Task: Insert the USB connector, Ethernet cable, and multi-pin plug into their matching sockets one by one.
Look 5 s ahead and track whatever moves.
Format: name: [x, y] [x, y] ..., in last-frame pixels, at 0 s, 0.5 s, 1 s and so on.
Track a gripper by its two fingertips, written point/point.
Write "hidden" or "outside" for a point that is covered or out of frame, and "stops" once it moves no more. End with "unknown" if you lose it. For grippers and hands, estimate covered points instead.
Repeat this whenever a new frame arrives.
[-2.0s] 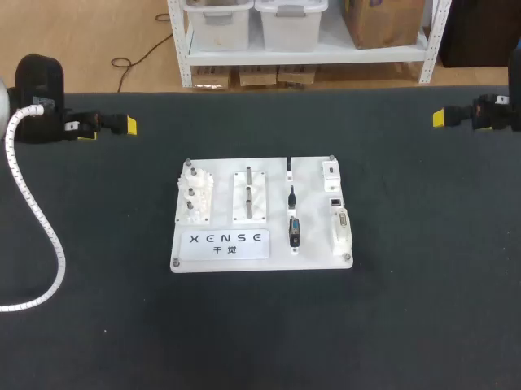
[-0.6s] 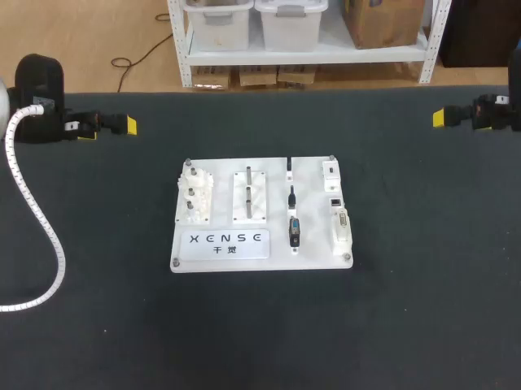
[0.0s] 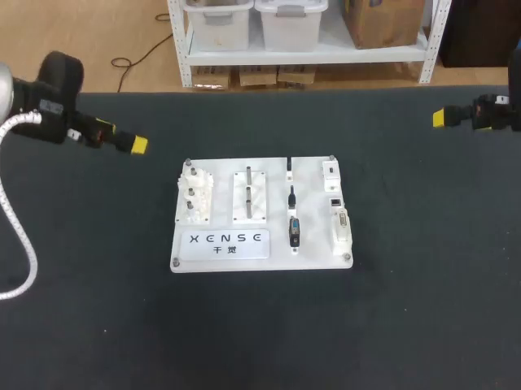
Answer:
robot's left gripper: [112, 133]/[142, 147] [141, 155]/[151, 187] [159, 155]/[156, 189] stops
robot's right gripper: [437, 122]/[474, 124] [437, 122]/[474, 124] [437, 122]/[474, 124] [437, 122]/[474, 124] [437, 122]/[474, 124] [437, 122]/[474, 124] [437, 122]/[474, 124] [390, 114]/[430, 116] [306, 136]/[353, 135] [277, 159]/[323, 155] [270, 161]/[316, 156]

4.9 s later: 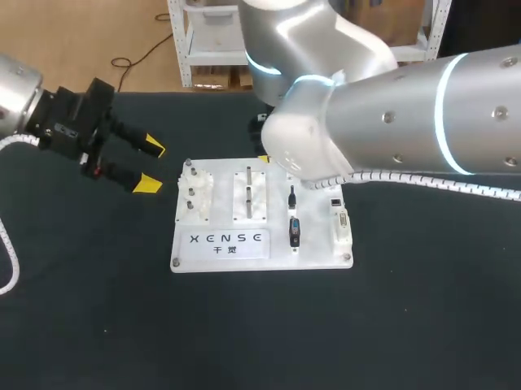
small black USB connector: hidden hidden hidden [289, 164] [289, 164] [289, 164] hidden [324, 152] [332, 159] stops
robot's right gripper: [271, 160]/[317, 156] [271, 161]/[316, 155] [271, 162]/[317, 156] [270, 164]/[316, 159] [283, 164]/[302, 162] [288, 165]/[300, 164] [288, 157]/[292, 157] [312, 147]/[316, 147] [333, 159]/[337, 159] stops

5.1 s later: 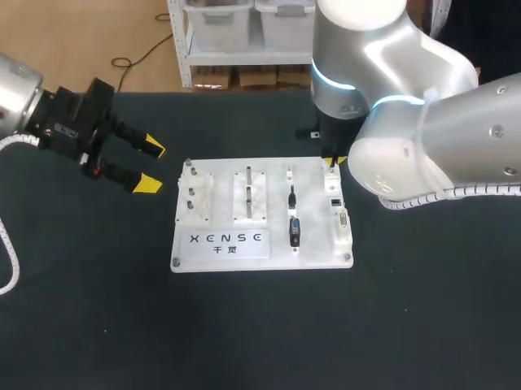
black Ethernet plug: [291, 197] [291, 197] [292, 197] [293, 197] [291, 197] [291, 197] [291, 197] [291, 197] [293, 189] [315, 185] [337, 189]
robot's right gripper: [333, 161]/[337, 161] [335, 164]/[339, 163] [336, 170]/[340, 170] [333, 172]/[337, 172] [313, 158]/[341, 155] [280, 182]/[328, 176] [283, 200]/[323, 196] [289, 198]/[306, 196] [289, 194]/[295, 193] [311, 182]/[317, 181] [337, 189]/[344, 188]

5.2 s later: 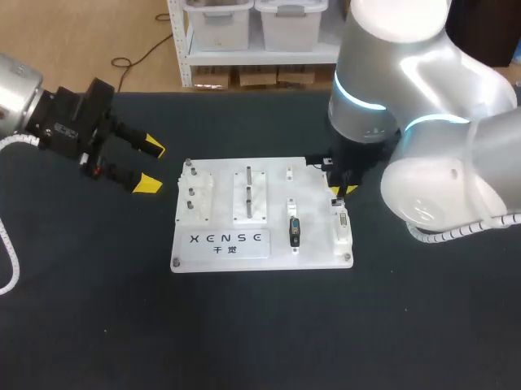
robot's right gripper: [339, 191]/[345, 190] [336, 189]/[342, 188] [334, 189]/[340, 188] [336, 192]/[342, 191] [337, 196]/[343, 196] [333, 192]/[341, 191] [291, 183]/[334, 179] [270, 216]/[321, 210] [271, 234]/[321, 229] [283, 230]/[307, 228] [291, 228]/[300, 228]

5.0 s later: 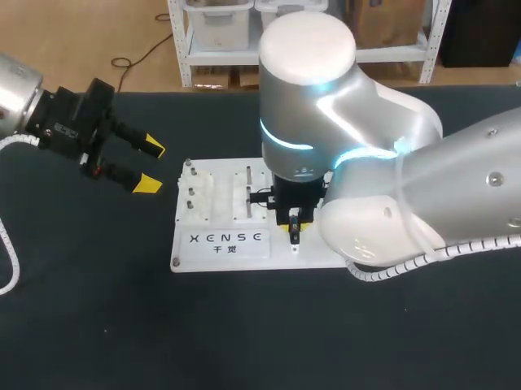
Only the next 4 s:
black multi-pin plug: [295, 230] [310, 202] [343, 203] [343, 207] [344, 211] stops
robot's right gripper: [291, 228]/[300, 228] [305, 202]/[314, 201] [338, 200]/[347, 200] [342, 207]/[351, 206] [341, 209]/[350, 209] [340, 210]/[349, 209] [341, 209]/[351, 208] [341, 213]/[350, 213] [340, 214]/[350, 214]

